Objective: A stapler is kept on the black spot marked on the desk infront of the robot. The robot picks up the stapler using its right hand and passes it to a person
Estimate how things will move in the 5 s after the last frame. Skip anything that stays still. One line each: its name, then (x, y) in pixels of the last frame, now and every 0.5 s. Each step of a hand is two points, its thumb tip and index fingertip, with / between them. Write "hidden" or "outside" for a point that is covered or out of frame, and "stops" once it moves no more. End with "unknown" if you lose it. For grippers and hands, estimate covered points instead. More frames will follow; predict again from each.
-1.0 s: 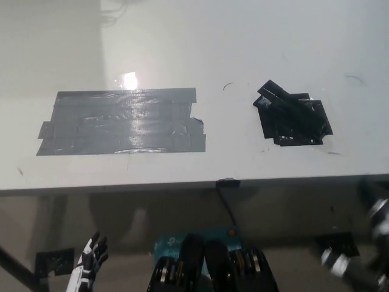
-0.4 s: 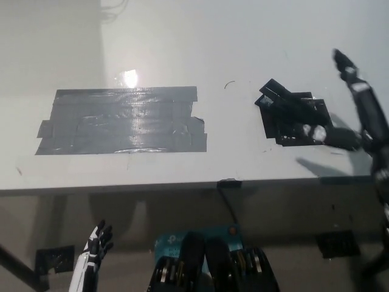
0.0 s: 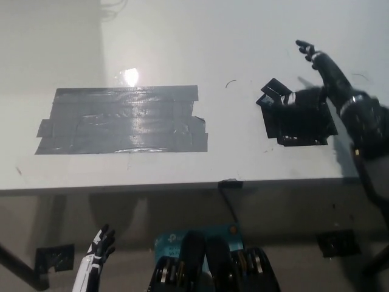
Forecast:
black stapler: (294, 111) (294, 111) (294, 111) (295, 111) (294, 112) (294, 112) (293, 115) (295, 117) (293, 117) (291, 117) (278, 105)
left robot hand: (100, 242)/(107, 224) (101, 242)/(108, 224) (103, 241)/(109, 223) (103, 240)/(110, 222) (104, 237)/(110, 219) (105, 228)/(111, 210) (106, 220)/(112, 202) (106, 217)/(112, 198) (106, 215)/(113, 196) (106, 212)/(113, 194) (106, 211)/(112, 193)
right robot hand: (274, 103)/(302, 44) (275, 111)/(297, 61) (266, 128)/(284, 79) (273, 125)/(289, 79) (274, 122)/(301, 75) (277, 116)/(299, 75) (274, 110)/(283, 84) (275, 114)/(284, 84) (274, 113)/(283, 84) (272, 106)/(285, 87) (264, 86)/(275, 77)

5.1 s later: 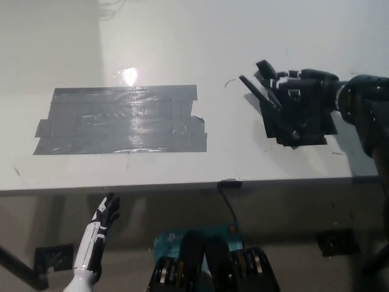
black stapler: (277, 103) (269, 79) (238, 66) (221, 42) (212, 37) (200, 31) (191, 4) hidden hidden hidden hidden
left robot hand: (106, 211)/(112, 193) (106, 211)/(112, 193) (106, 211)/(112, 193) (107, 211)/(113, 193) (107, 211)/(113, 193) (108, 210)/(114, 193) (109, 211)/(115, 193) (110, 212)/(116, 193) (110, 219)/(116, 200) (111, 240)/(118, 221) (114, 255)/(122, 237)
right robot hand: (263, 83)/(274, 75) (258, 58)/(271, 56) (230, 45)/(246, 44) (210, 19)/(226, 17) (198, 23)/(213, 5) (199, 46)/(221, 7) (232, 21)/(264, 0) (275, 86)/(307, 51) (300, 209)/(327, 143) (300, 283)/(320, 221) (298, 291)/(311, 247)
human hand: outside (210, 0)/(201, 9) (233, 63)/(234, 90) (249, 77)/(254, 108) (250, 68)/(249, 91) (231, 46)/(224, 62) (209, 18)/(205, 33) outside outside outside outside

